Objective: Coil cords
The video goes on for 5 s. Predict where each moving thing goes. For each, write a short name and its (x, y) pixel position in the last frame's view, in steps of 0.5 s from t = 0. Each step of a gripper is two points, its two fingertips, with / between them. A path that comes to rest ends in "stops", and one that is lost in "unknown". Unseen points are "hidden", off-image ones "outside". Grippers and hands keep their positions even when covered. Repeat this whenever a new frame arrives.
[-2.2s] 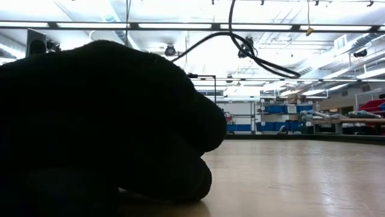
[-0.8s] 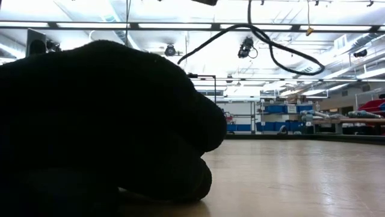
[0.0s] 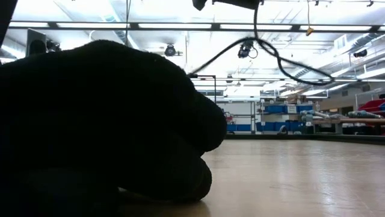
black braided cord: (271, 51) (281, 29) (296, 20) (295, 23) (285, 24) (286, 21) (281, 12) (270, 8) (258, 10) (246, 13) (259, 13)
robot's left gripper: (257, 6)/(257, 6) outside outside outside outside outside outside outside outside outside outside

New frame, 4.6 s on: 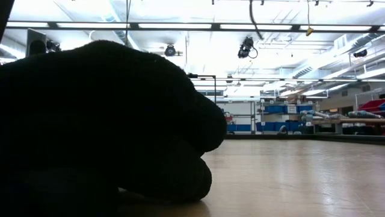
black braided cord: (254, 20) (256, 13) (245, 14) (244, 15) (239, 18) (257, 15) (273, 16) (271, 19) (255, 18) (268, 30) (306, 50)
robot's left gripper: outside outside outside outside outside outside outside outside outside outside (271, 1)/(271, 1)
robot's right gripper: outside outside outside outside outside outside outside outside outside outside outside/(272, 7)

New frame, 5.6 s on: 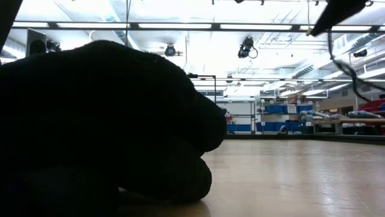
black braided cord: (352, 75) (318, 95) (284, 115) (276, 119) (259, 123) (245, 130) (247, 131) (249, 132) (250, 132) (249, 129) (247, 126)
black spool: hidden hidden hidden hidden hidden (210, 5) (205, 18) (200, 32) (197, 40) (201, 32) (206, 23)
robot's left gripper: outside (251, 3)/(251, 3) outside outside outside (216, 39)/(216, 39) (208, 77)/(208, 77) (213, 74)/(213, 74) (215, 52)/(215, 52) (222, 40)/(222, 40) (218, 41)/(218, 41)
robot's right gripper: (316, 32)/(313, 36) (319, 41)/(320, 42) (314, 44)/(314, 44) (327, 43)/(315, 53) outside (242, 24)/(235, 34) (241, 56)/(237, 64) (245, 65)/(241, 73) (218, 51)/(216, 57) stops

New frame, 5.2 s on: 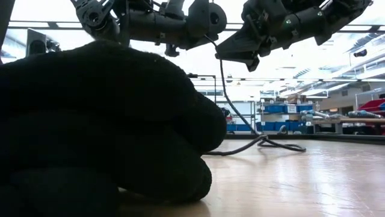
black braided cord: (247, 125) (240, 124) (231, 122) (230, 123) (235, 121) (228, 105) (214, 89) (191, 81) (199, 82) (208, 85) (209, 79)
black spool: (208, 20) (210, 15) (208, 9) (210, 15) (206, 26) (202, 28) (198, 26) (198, 20) (199, 20) (199, 19) (202, 14)
robot's left gripper: (217, 38)/(217, 38) (219, 31)/(219, 31) (217, 25)/(217, 25) (220, 28)/(220, 28) (216, 47)/(216, 47) (208, 54)/(208, 54) (206, 45)/(206, 45) (206, 40)/(206, 40) (207, 41)/(207, 41) (206, 45)/(206, 45) (211, 35)/(211, 35)
robot's right gripper: (215, 50)/(215, 57) (214, 47)/(214, 53) (213, 46)/(213, 50) (218, 69)/(218, 69) (234, 72)/(234, 72) (232, 31)/(232, 32) (215, 12)/(215, 13) (196, 1)/(196, 2) (197, 5)/(197, 7) (199, 1)/(199, 6) (219, 10)/(219, 15)

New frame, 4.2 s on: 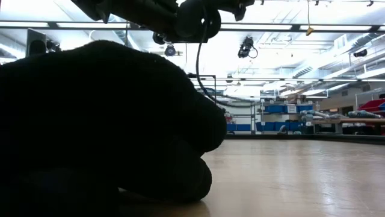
black braided cord: (206, 84) (210, 85) (206, 72) (209, 77) (210, 79) (204, 75) (202, 78) (206, 82) (205, 80) (198, 75) (195, 74)
black spool: (199, 20) (200, 18) (204, 10) (205, 7) (204, 8) (203, 8) (210, 12) (214, 17) (214, 17) (212, 12) (210, 10)
robot's left gripper: (206, 42)/(206, 42) (208, 41)/(208, 41) (215, 28)/(215, 28) (216, 27)/(216, 27) (216, 29)/(216, 29) (216, 29)/(216, 29) (205, 23)/(207, 21) (192, 24)/(193, 23) (196, 14)/(197, 9) (203, 17)/(208, 5) (207, 20)/(211, 13)
robot's right gripper: outside/(197, 2) (204, 11)/(204, 17) (228, 16)/(227, 21) (224, 24)/(224, 27) (217, 12)/(216, 16) (216, 17)/(216, 17) (218, 16)/(218, 16) (224, 26)/(224, 26) (221, 24)/(221, 24) (215, 18)/(215, 18) (215, 18)/(215, 18)

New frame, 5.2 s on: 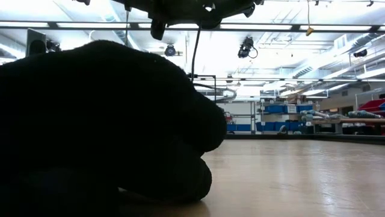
black braided cord: (196, 75) (180, 58) (183, 61) (185, 64) (186, 66) (181, 61) (166, 49) (177, 41) (190, 49) (196, 59) (199, 69)
black spool: (209, 10) (211, 13) hidden hidden hidden hidden hidden hidden hidden hidden (211, 1)
robot's left gripper: (209, 17)/(209, 16) (197, 9)/(197, 9) (185, 24)/(185, 24) (196, 12)/(196, 12) (190, 2)/(190, 2) (202, 24)/(204, 22) (203, 13)/(206, 7) outside outside outside outside
robot's right gripper: (215, 18)/(215, 18) (219, 19)/(219, 19) (216, 7)/(216, 7) outside outside outside outside outside outside outside outside

